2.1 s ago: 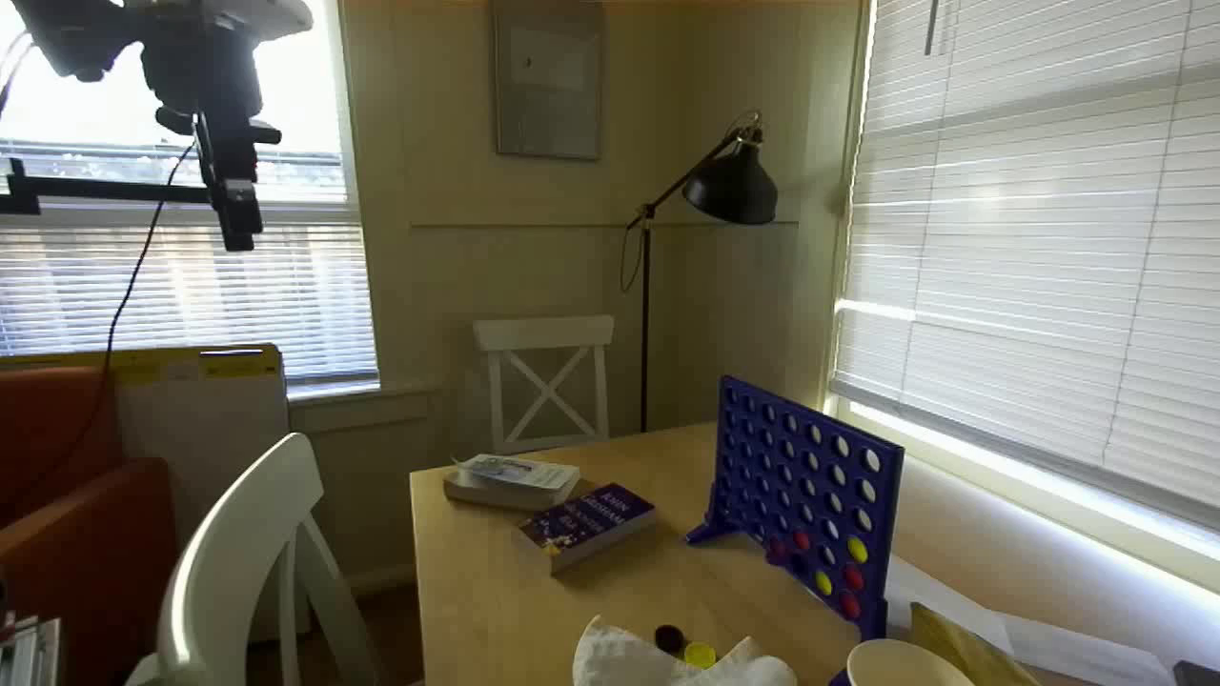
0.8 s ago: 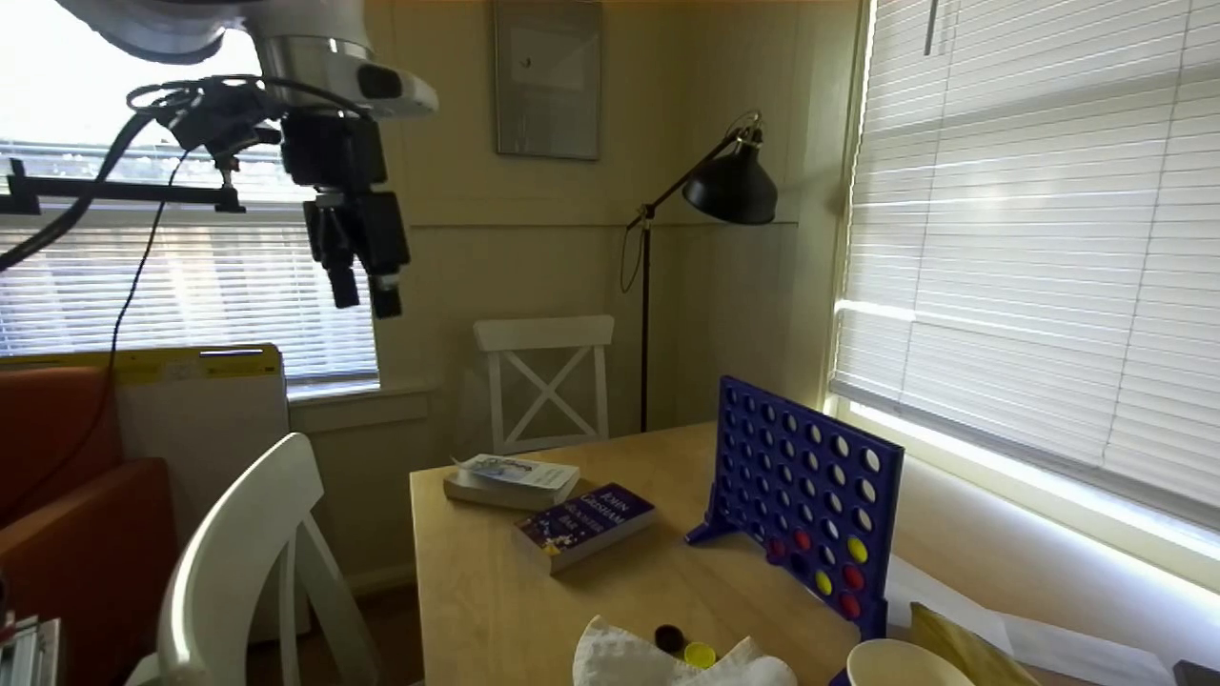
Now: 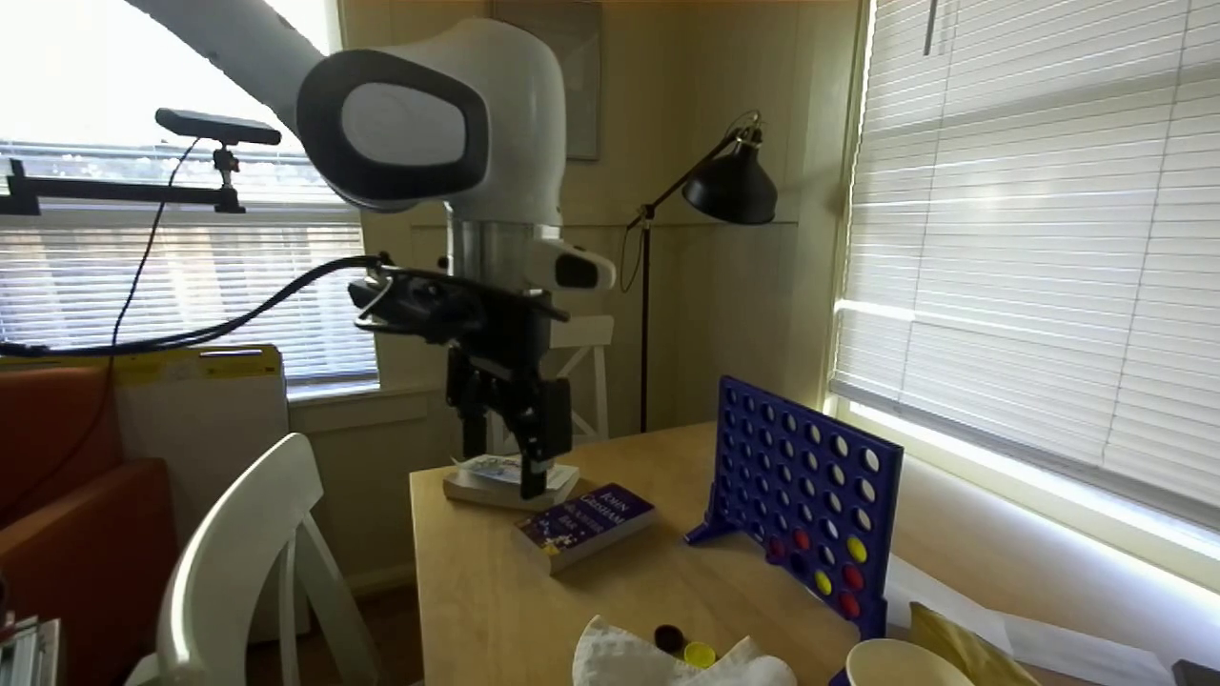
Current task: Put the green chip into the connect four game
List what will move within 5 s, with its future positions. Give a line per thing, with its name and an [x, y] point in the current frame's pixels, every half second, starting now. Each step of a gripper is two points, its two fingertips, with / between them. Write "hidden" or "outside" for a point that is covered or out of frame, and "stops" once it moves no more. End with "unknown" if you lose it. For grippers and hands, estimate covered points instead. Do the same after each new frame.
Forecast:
gripper: [534, 494]/[479, 458] [551, 506]/[495, 469] [561, 561]/[503, 518] [637, 650]/[565, 596] outside/[597, 656] outside/[598, 662] outside/[581, 684] outside outside outside [645, 641]/[616, 621]

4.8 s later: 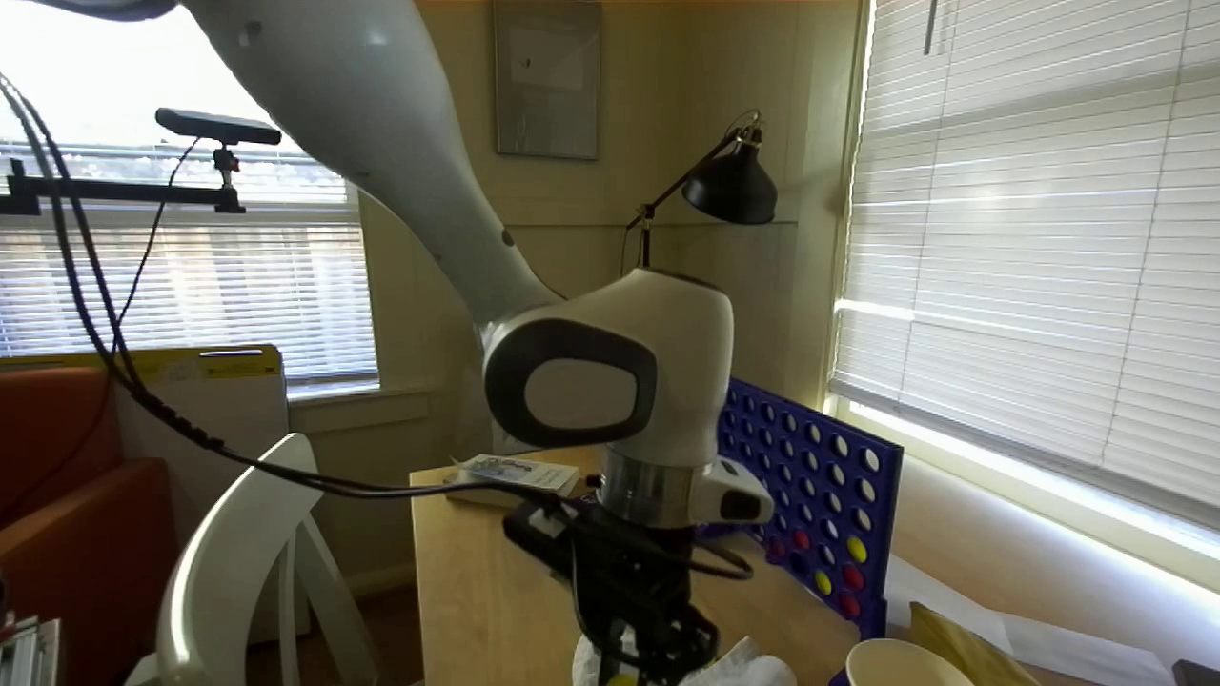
yellow-green chip: [623, 682] [636, 533] [676, 394] [757, 293] [839, 306] [856, 373] [860, 387] [857, 393] [851, 403] [845, 413] [839, 414]
gripper: outside [653, 541]/[626, 526] [692, 399]/[667, 391] [764, 260]/[738, 258] [869, 325]/[838, 321] [878, 392]/[847, 384] [880, 389]/[849, 381] [880, 396]/[849, 388] [871, 408]/[840, 399] [865, 416]/[834, 407] [859, 417]/[829, 408]

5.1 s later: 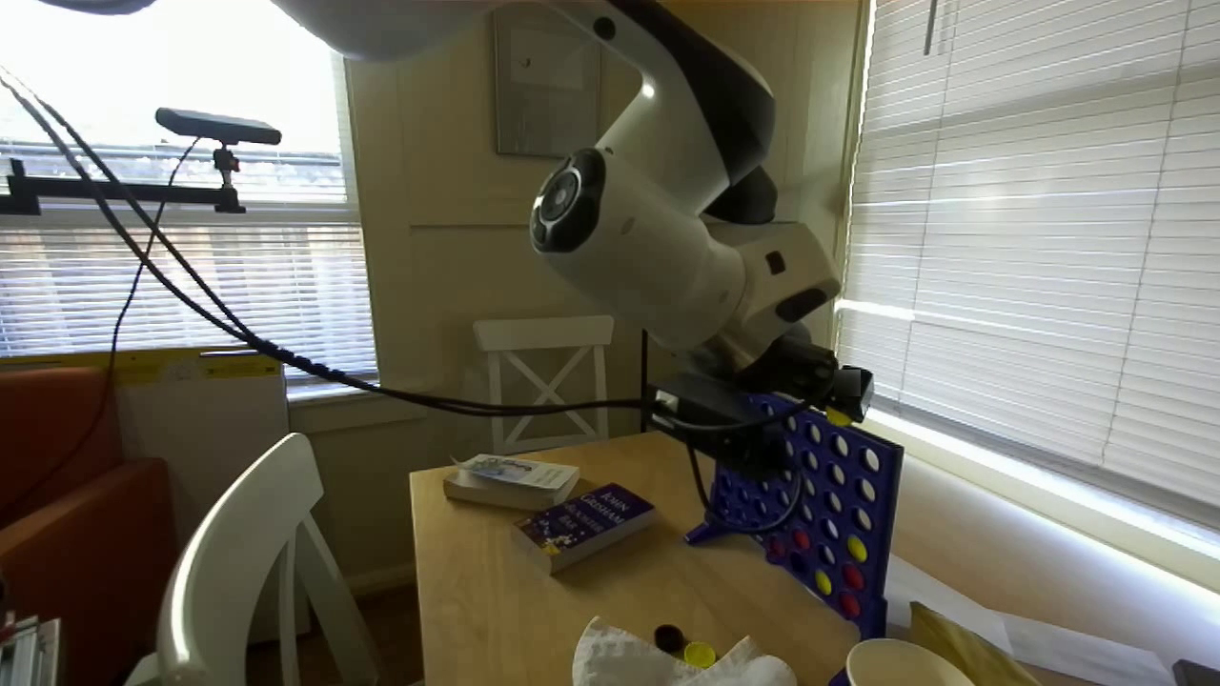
yellow-green chip: [839, 414] [840, 410] [841, 413] [842, 418] [842, 416] [846, 412] [848, 412] [848, 417] [847, 422] [843, 443] [829, 543]
gripper: [859, 416]/[828, 407] [859, 411]/[828, 403] [861, 415]/[830, 407] [862, 421]/[831, 412] [859, 416]/[829, 407] [863, 413]/[833, 404] [868, 417]/[838, 408] [869, 420]/[839, 411] [867, 422]/[837, 412] [870, 423]/[833, 411] [888, 419]/[811, 394]

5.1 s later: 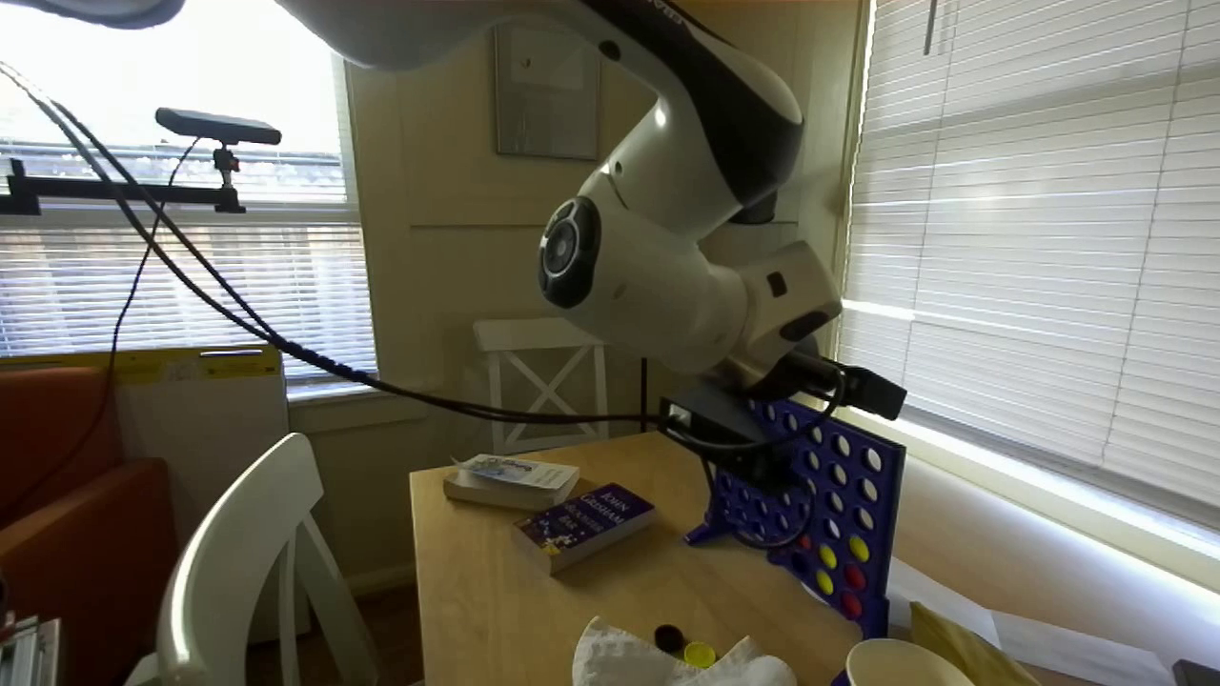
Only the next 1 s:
gripper: [889, 413]/[811, 389] [869, 354]/[787, 337] [762, 465]/[683, 437]

